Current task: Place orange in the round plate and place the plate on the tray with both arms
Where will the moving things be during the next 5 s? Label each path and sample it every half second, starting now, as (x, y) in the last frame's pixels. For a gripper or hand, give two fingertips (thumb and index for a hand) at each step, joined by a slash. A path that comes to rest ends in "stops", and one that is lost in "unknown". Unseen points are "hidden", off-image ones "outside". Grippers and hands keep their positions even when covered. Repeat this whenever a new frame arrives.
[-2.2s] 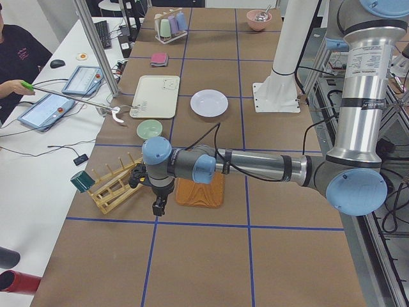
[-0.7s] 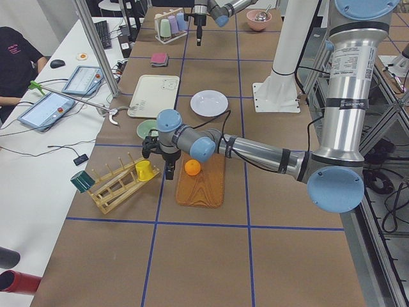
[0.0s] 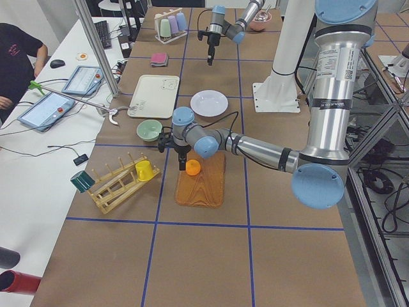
orange: (192, 168) (192, 168) (192, 159) (192, 142) (192, 125) (198, 110) (205, 101) (208, 99) (210, 98) (212, 98) (210, 101)
left gripper: (182, 170)/(183, 165) (187, 172)/(188, 165) (190, 164)/(191, 157) (192, 148)/(192, 140) (193, 131)/(194, 124) (201, 115)/(201, 108) (208, 106)/(207, 99) stops
right gripper: (209, 65)/(211, 63) (209, 66)/(211, 64) (210, 69)/(212, 68) (210, 75)/(212, 73) (210, 80)/(212, 78) (209, 85)/(211, 83) (208, 88)/(210, 86) stops
hand on the left: (11, 102)/(11, 106) outside outside outside outside outside (22, 92)/(23, 96) (22, 95)/(22, 98) (22, 97)/(21, 100) stops
hand on the right: (33, 79)/(35, 81) (39, 70)/(41, 72) (41, 67)/(43, 68) (39, 69)/(41, 71) (37, 70)/(40, 73) (29, 80)/(32, 83) (23, 89)/(25, 92) stops

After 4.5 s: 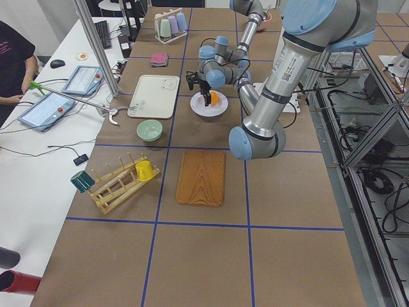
orange: (212, 98) (210, 102) (208, 105) (205, 107) (187, 100) (169, 93) (158, 91) (149, 91) (148, 92) (152, 93) (155, 94)
white round plate: (209, 103) (208, 103) (208, 103) (206, 102) (191, 96) (175, 90) (164, 89) (155, 89) (153, 91) (155, 92) (157, 94)
left gripper: (208, 106)/(207, 98) (207, 106)/(206, 99) (206, 106)/(205, 99) (204, 108)/(204, 101) (194, 120)/(194, 114) (184, 132)/(185, 127) (177, 142)/(179, 137) (171, 151)/(173, 146) (169, 153)/(171, 149) stops
right gripper: (208, 93)/(210, 90) (208, 91)/(209, 88) (207, 89)/(209, 87) (206, 87)/(207, 85) (194, 82)/(194, 79) (183, 76)/(182, 74) (174, 76)/(172, 74) (166, 77)/(165, 75) (165, 78)/(164, 76) (168, 78)/(166, 76) (171, 79)/(169, 76)

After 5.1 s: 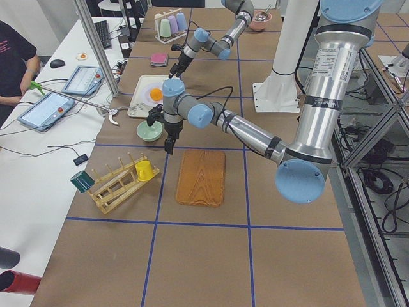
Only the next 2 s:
left gripper: (168, 153)/(171, 149) (169, 156)/(171, 151) (174, 168)/(177, 163) (180, 182)/(183, 177) (184, 194)/(187, 189)
right gripper: (171, 79)/(169, 76) (176, 57)/(178, 55) (180, 38)/(182, 37) (183, 20)/(185, 19) (190, 11)/(192, 10)

